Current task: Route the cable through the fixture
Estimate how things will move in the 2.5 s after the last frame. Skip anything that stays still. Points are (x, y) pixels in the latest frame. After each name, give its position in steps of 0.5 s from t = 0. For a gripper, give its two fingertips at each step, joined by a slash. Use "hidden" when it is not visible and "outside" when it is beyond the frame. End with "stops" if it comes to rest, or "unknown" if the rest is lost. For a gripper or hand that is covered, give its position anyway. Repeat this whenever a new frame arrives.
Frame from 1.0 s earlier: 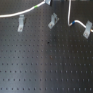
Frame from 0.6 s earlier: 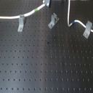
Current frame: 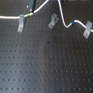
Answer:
white cable with colored bands: (48, 16) (48, 16) (48, 17) (48, 17) (48, 18) (47, 19)
robot gripper: outside (53, 4)/(54, 3) (51, 8)/(52, 6) (49, 11)/(50, 10) (49, 14)/(50, 13) (49, 17)/(50, 15)

